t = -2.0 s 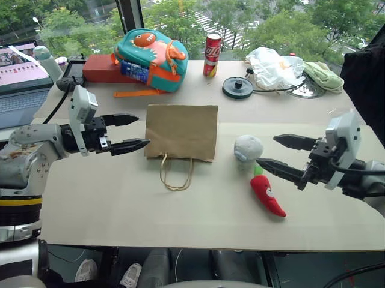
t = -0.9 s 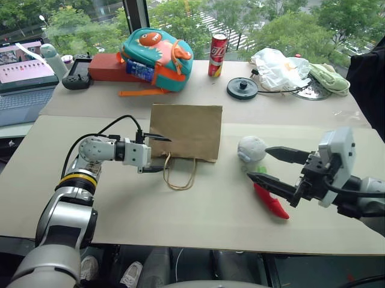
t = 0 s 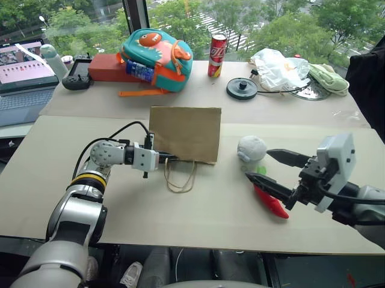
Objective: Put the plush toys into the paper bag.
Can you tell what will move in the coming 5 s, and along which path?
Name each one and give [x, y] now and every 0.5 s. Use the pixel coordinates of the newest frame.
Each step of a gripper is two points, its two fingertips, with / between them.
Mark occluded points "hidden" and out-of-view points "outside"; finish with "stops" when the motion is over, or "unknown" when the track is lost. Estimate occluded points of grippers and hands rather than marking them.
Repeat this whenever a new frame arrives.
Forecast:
brown paper bag: [185, 135] [189, 124] [192, 120] [197, 120] [195, 121] [191, 122] stops
left gripper: [179, 157]/[179, 160] [181, 131]/[181, 133] [187, 115]/[187, 117] [192, 114]/[192, 116] [195, 111]/[195, 114] [195, 109]/[195, 111] [196, 110]/[196, 112] [196, 106]/[196, 109] [196, 94]/[197, 97] stops
right gripper: [265, 151]/[245, 174] [242, 153]/[227, 167] [211, 153]/[205, 156] [194, 128]/[190, 131] [187, 128]/[183, 133] [184, 134]/[179, 141] [196, 137]/[192, 141] [208, 137]/[204, 140] [201, 137]/[198, 140] [209, 141]/[203, 146] [228, 137]/[219, 146]

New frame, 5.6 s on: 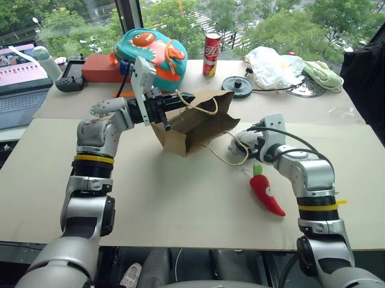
grey round plush toy: [247, 143] [233, 138] [216, 133] [199, 127] [191, 123] [186, 122] stops
red chili plush toy: [266, 193] [266, 193] [266, 193] [266, 193] [266, 193] [266, 193] [266, 193] [267, 190] [261, 148] [234, 122] [203, 123]
right gripper: [249, 134]/[237, 146] [234, 131]/[224, 141] [219, 126]/[209, 135] [204, 121]/[194, 130] [207, 110]/[193, 120] [229, 115]/[209, 127] [281, 168]/[259, 181] [272, 182]/[258, 191] [262, 145]/[253, 151] [233, 121]/[225, 125] [202, 119]/[193, 126]

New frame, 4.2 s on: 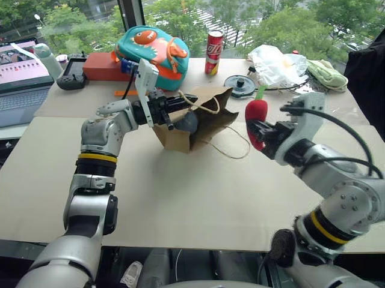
brown paper bag: [194, 119] [192, 121] [187, 121] [186, 122] [188, 122] [188, 122] [188, 122] [189, 122] [198, 120] [209, 127] [211, 135]
grey round plush toy: [186, 122] [186, 124] [186, 125] [187, 126] [188, 127] [188, 127] [188, 127] [189, 127] hidden [211, 141] [209, 143]
red chili plush toy: [256, 121] [218, 123] [202, 123] [199, 124] [199, 126] [199, 126] [199, 126] [200, 125] [212, 121] [221, 121] [221, 123]
left gripper: [197, 97]/[198, 99] [199, 97]/[200, 99] [200, 97]/[201, 100] [201, 97]/[201, 100] [201, 97]/[201, 100] [200, 98]/[201, 100] [200, 98]/[201, 100] [200, 98]/[201, 100] [206, 83]/[207, 85] [202, 94]/[203, 97] [201, 102]/[206, 103]
right gripper: [256, 120]/[247, 124] [218, 121]/[210, 125] [201, 116]/[189, 126] [214, 121]/[194, 133] [231, 144]/[209, 154] [222, 151]/[206, 165] [216, 150]/[206, 158] [213, 149]/[209, 154] [230, 133]/[226, 136] [229, 131]/[225, 134] [233, 123]/[219, 136]

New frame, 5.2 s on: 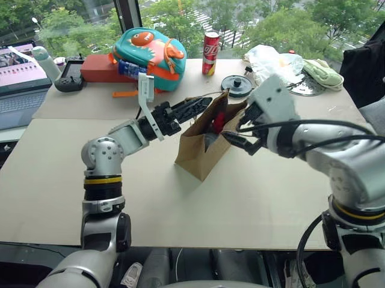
brown paper bag: [210, 137] [210, 137] [210, 137] [212, 138] [209, 137] [209, 136] [216, 136] [221, 135] [217, 143] [205, 167] [196, 187]
left gripper: [205, 97]/[212, 98] [177, 101]/[183, 103] [170, 133]/[180, 143] [179, 139]/[190, 154] [188, 140]/[201, 158] [192, 141]/[205, 159] [197, 143]/[204, 152] [201, 144]/[202, 146] [194, 148]/[195, 150] [178, 165]/[179, 166] [165, 179]/[167, 181]
right gripper: [242, 114]/[221, 133] [250, 76]/[222, 100] [230, 175]/[228, 177] [218, 151]/[216, 153] [206, 138]/[204, 140] [203, 136]/[201, 138] [203, 136]/[201, 138] [208, 136]/[206, 138] [225, 140]/[224, 142] [252, 149]/[251, 151] [273, 155]/[272, 158]

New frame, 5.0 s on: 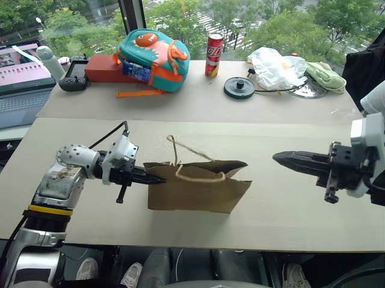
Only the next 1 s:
brown paper bag: [196, 187] [194, 189] [189, 191]
left gripper: [165, 179]/[167, 181] [155, 167]/[155, 176] [142, 154]/[139, 169]

